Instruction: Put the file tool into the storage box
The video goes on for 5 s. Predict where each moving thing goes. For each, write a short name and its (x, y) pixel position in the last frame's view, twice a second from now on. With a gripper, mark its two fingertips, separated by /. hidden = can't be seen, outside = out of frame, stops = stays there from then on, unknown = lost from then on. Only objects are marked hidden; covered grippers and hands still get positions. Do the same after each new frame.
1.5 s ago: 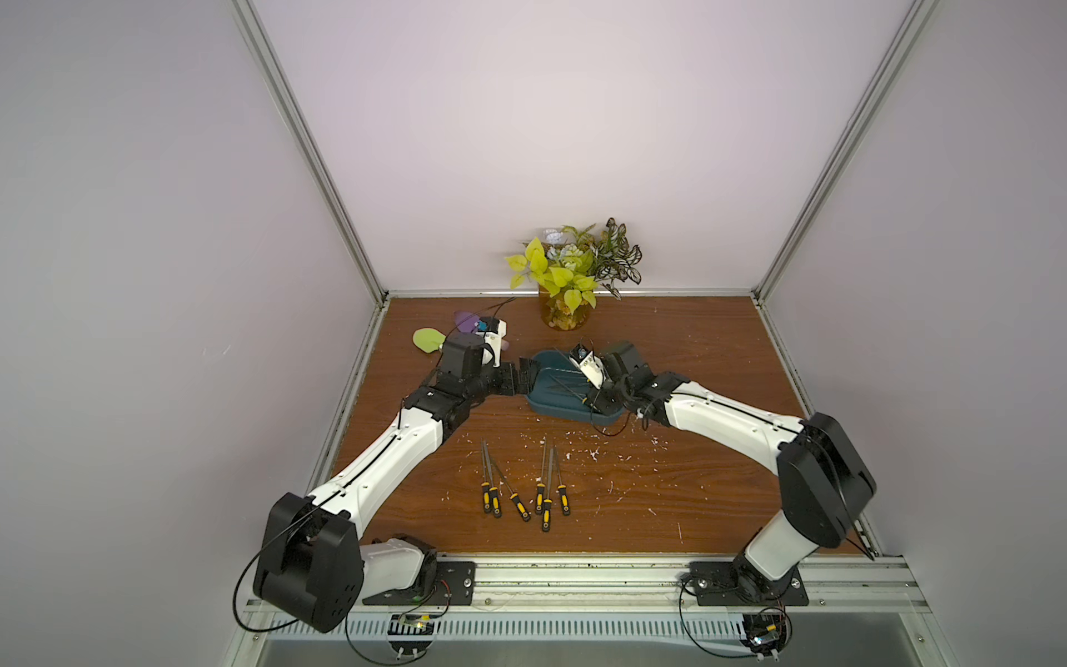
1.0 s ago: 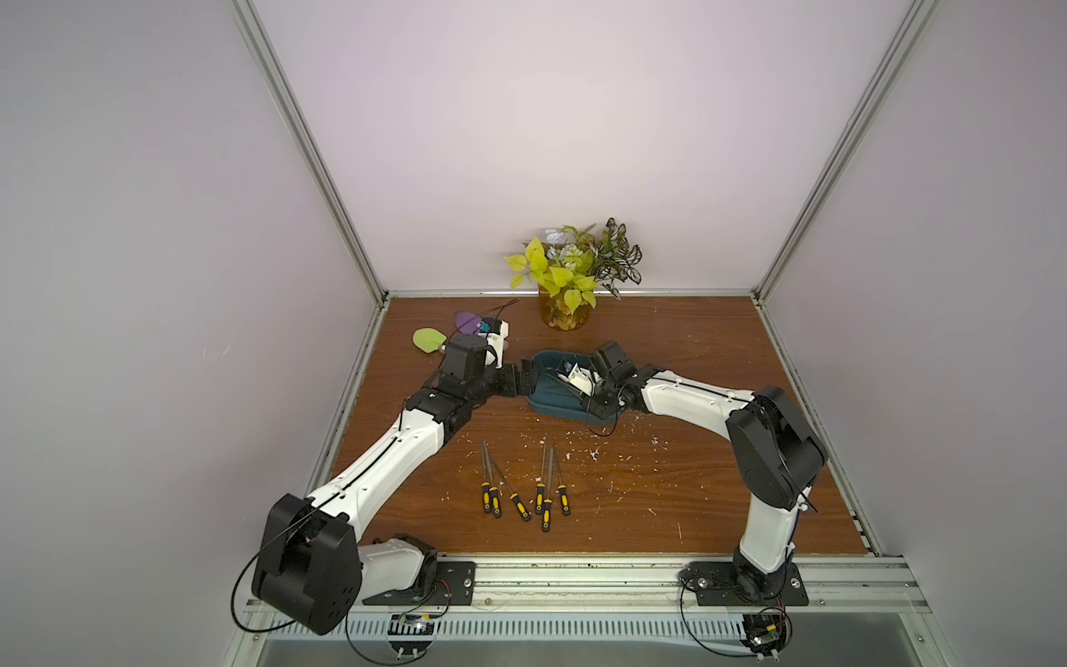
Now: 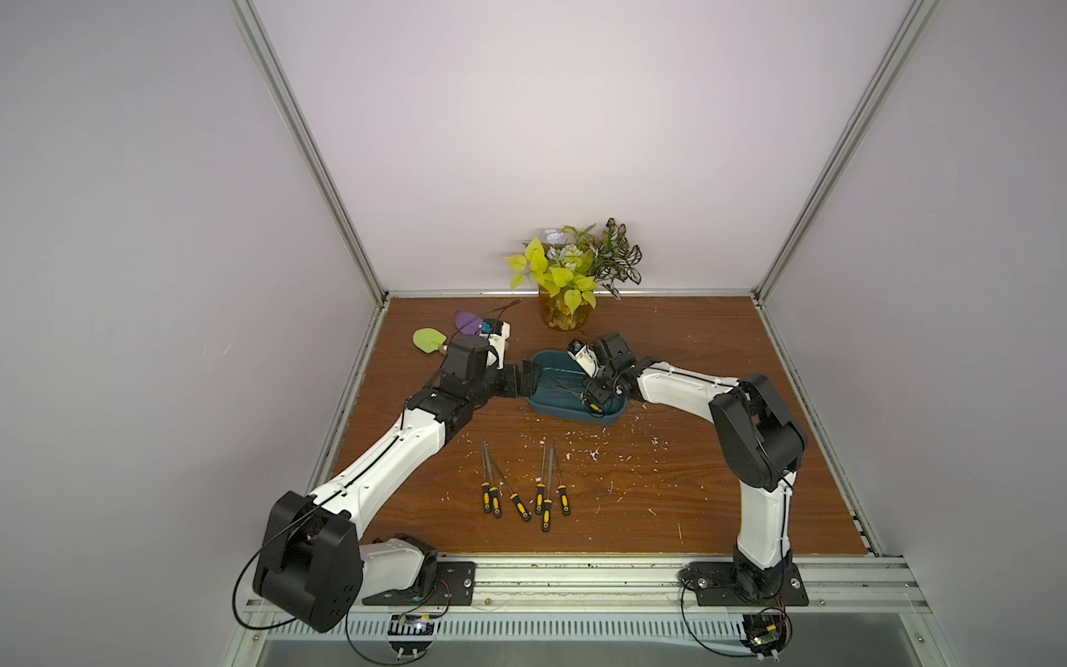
file with yellow-black handle: (560, 484) (560, 484) (560, 484) (560, 484) hidden hidden hidden hidden (568, 389) (577, 387) (578, 390)
robot's left gripper: (510, 366)/(545, 369) (510, 367)/(546, 370) (505, 375)/(543, 377) (491, 437)/(527, 429) (496, 431)/(532, 422) (497, 424)/(533, 415) (483, 420)/(519, 409) (480, 409)/(517, 398) (486, 395)/(523, 385) (495, 395)/(531, 386) (496, 396)/(532, 388)
robot's right gripper: (589, 379)/(597, 372) (578, 379)/(588, 370) (570, 378)/(588, 370) (575, 489)/(592, 481) (554, 500)/(573, 491) (557, 500)/(574, 491) (565, 494)/(572, 490) (572, 476)/(576, 473) (583, 409)/(587, 406) (591, 392)/(594, 388) (587, 399)/(596, 384)

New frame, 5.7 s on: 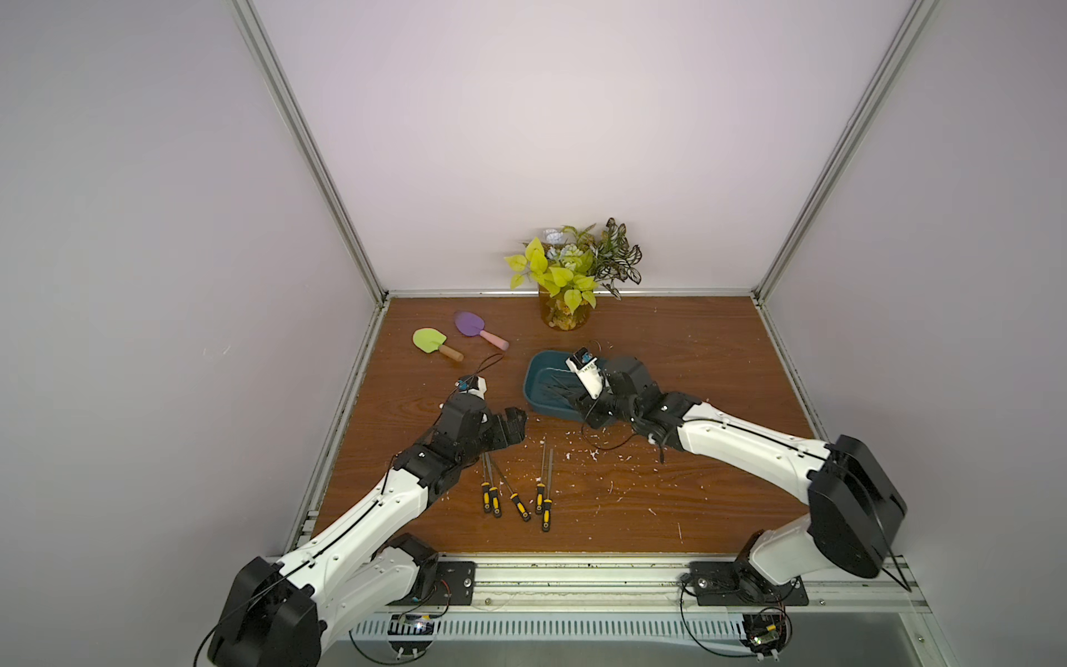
file with yellow-black handle: (549, 490) (549, 490) (549, 490) hidden hidden hidden (566, 486) (575, 460) (574, 415) (571, 379) (577, 393)
robot's left gripper: (491, 424)/(527, 416) (503, 445)/(537, 436) (494, 440)/(528, 428) (492, 441)/(526, 430) (494, 444)/(528, 432) (495, 443)/(529, 432) (495, 443)/(529, 431) (496, 420)/(530, 410) (497, 402)/(532, 391) stops
robot's right gripper: (570, 397)/(584, 386) (575, 474)/(593, 466) (544, 502)/(563, 493) (541, 507)/(560, 497) (559, 502)/(578, 493) (574, 507)/(592, 497) (568, 513)/(580, 505) (583, 486)/(588, 482) (590, 401)/(595, 397) (579, 392)/(582, 388) (591, 406)/(595, 400)

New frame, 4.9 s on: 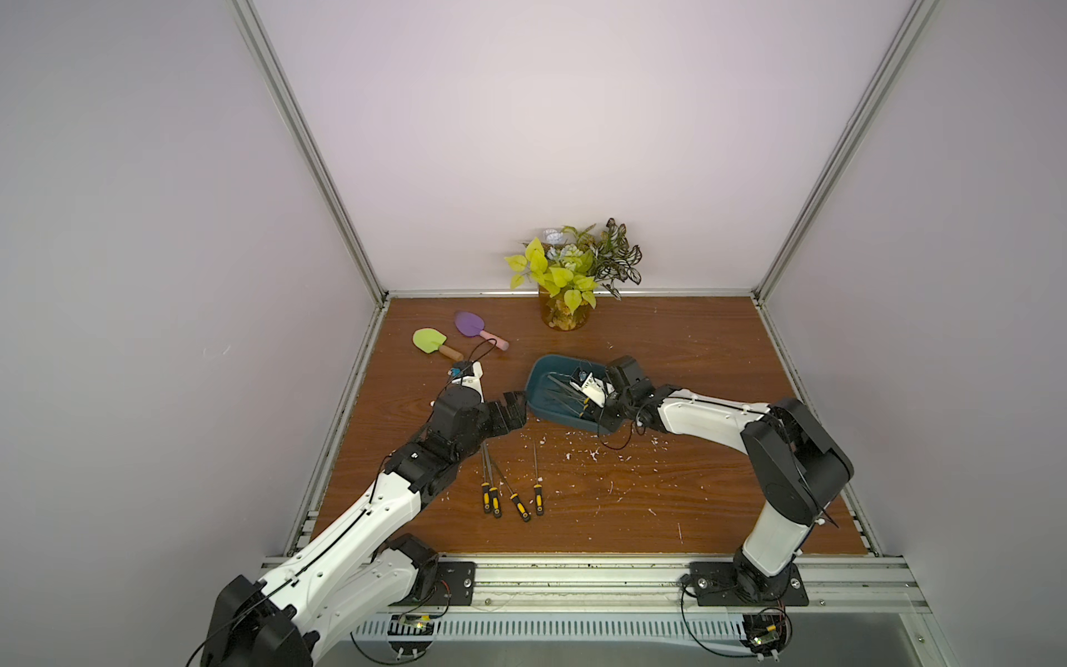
file with yellow-black handle: (537, 479) (537, 479) (537, 479) (537, 479) (537, 479) hidden hidden hidden (549, 464) (558, 431) (574, 391)
robot's left gripper: (492, 404)/(527, 396) (491, 406)/(527, 397) (499, 446)/(534, 437) (491, 455)/(525, 443) (475, 449)/(510, 435) (473, 451)/(509, 436) (472, 450)/(508, 436) (472, 441)/(509, 427) (472, 432)/(509, 418) (488, 417)/(524, 405) (508, 403)/(543, 391)
robot's right gripper: (592, 405)/(595, 401) (579, 392)/(591, 377) (582, 413)/(601, 404) (561, 492)/(579, 485) (537, 492)/(553, 485) (530, 498)/(546, 490) (529, 498)/(543, 491) (539, 493)/(544, 490) (549, 487)/(553, 483) (568, 435)/(572, 431) (593, 403)/(596, 399)

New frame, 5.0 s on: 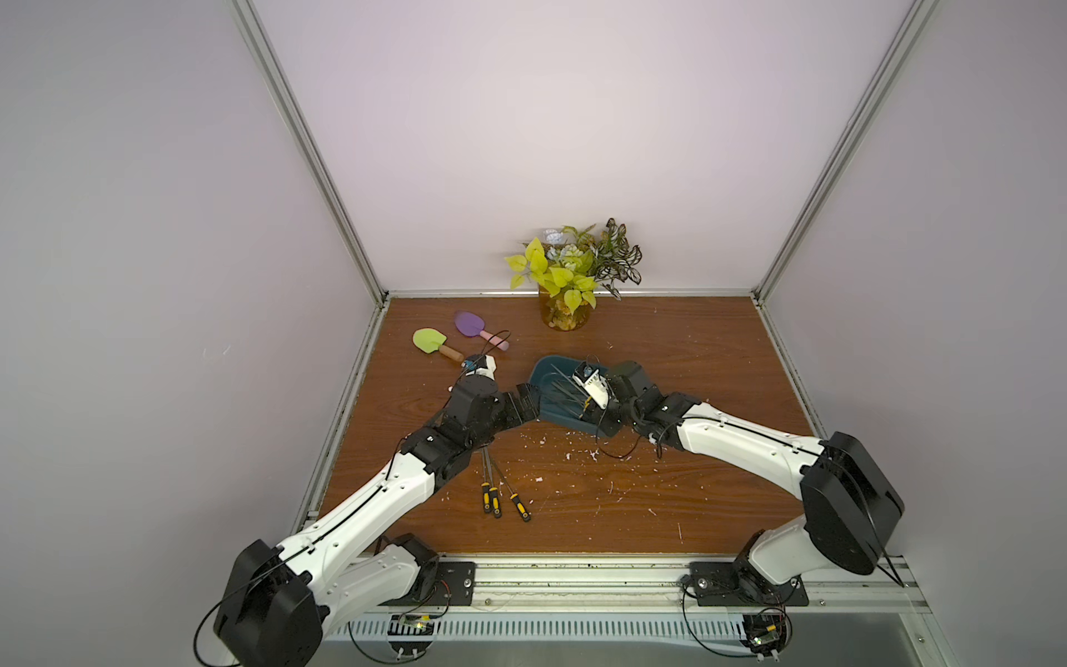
robot's left gripper: (508, 403)/(542, 392) (509, 404)/(543, 393) (507, 414)/(541, 404) (492, 417)/(527, 406) (468, 422)/(502, 406) (465, 430)/(498, 412) (465, 430)/(498, 413) (468, 431)/(500, 414) (470, 429)/(503, 412) (478, 408)/(511, 393) (482, 403)/(515, 387)
robot's right gripper: (592, 403)/(595, 399) (594, 397)/(597, 393) (590, 392)/(601, 379) (588, 386)/(604, 376) (557, 462)/(572, 453) (521, 490)/(537, 478) (506, 507)/(522, 492) (513, 513)/(527, 500) (519, 507)/(525, 501) (527, 492)/(532, 487) (550, 435)/(556, 431)

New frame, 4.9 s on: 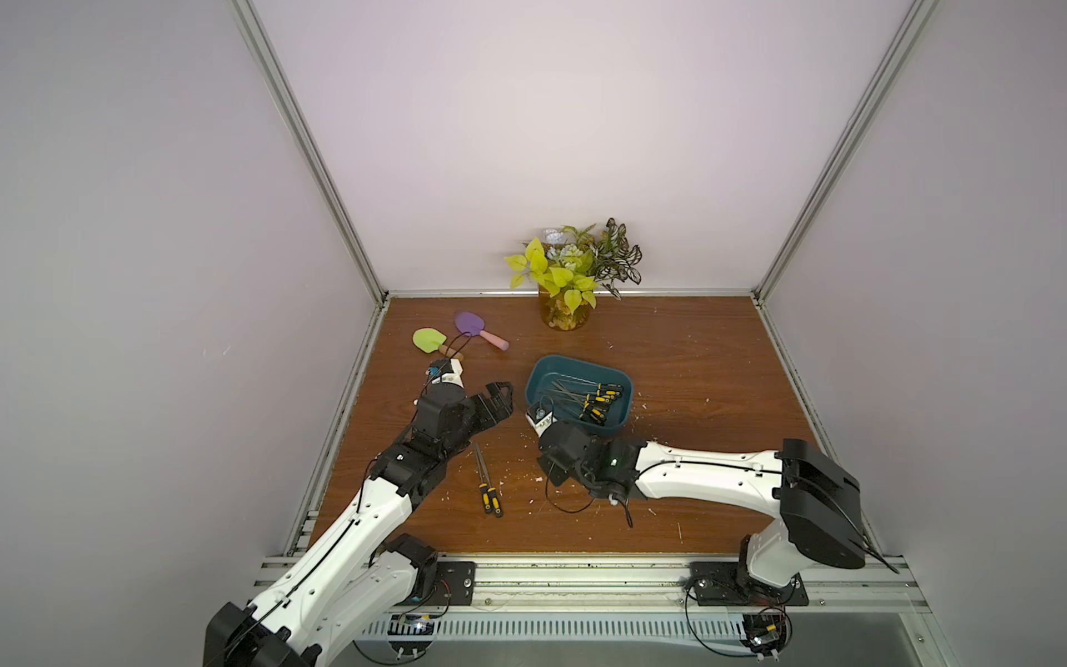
robot's left gripper: (480, 403)/(513, 388) (509, 413)/(543, 402) (498, 405)/(533, 393) (494, 407)/(531, 395) (484, 405)/(520, 391) (456, 406)/(488, 388) (447, 415)/(480, 398) stops
robot's right gripper: (545, 444)/(550, 440) (584, 398)/(589, 394) (592, 400)/(596, 395) (582, 403)/(590, 393) (583, 393)/(597, 381) (558, 441)/(574, 431) (512, 484)/(530, 472) (496, 499)/(514, 487) (487, 498)/(505, 486) (503, 489)/(520, 477) (523, 484)/(543, 471)

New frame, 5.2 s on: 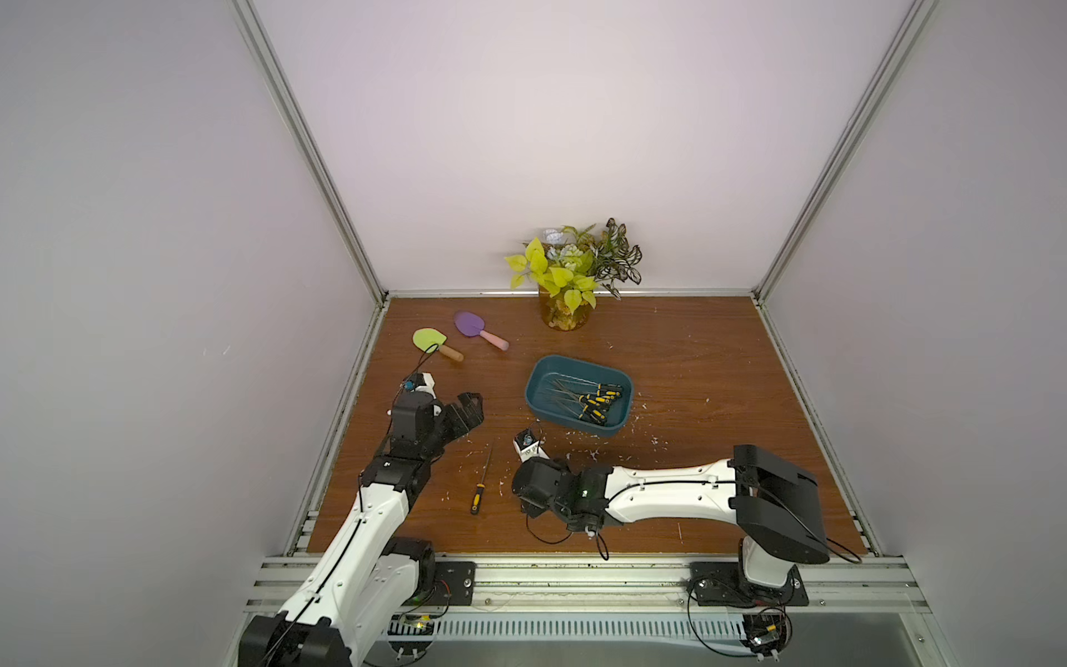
file with yellow-black handle: hidden hidden hidden (535, 454) (574, 380) (580, 387) (579, 393) stops
robot's left gripper: (451, 416)/(483, 399) (453, 416)/(484, 398) (455, 417)/(485, 399) (464, 405)/(496, 390) (494, 399)/(526, 387) (494, 402)/(525, 390) (488, 413)/(520, 400) (482, 452)/(516, 438) (482, 475)/(519, 462) (480, 487)/(516, 473) (491, 491)/(529, 480)
robot's right gripper: (520, 482)/(541, 469) (518, 499)/(538, 486) (525, 492)/(538, 485) (546, 471)/(551, 467) (590, 392)/(594, 389) (599, 400)/(602, 396) (600, 395)/(607, 385) (595, 386)/(610, 370) (602, 419)/(620, 407) (602, 430)/(620, 419) (601, 429)/(620, 419)

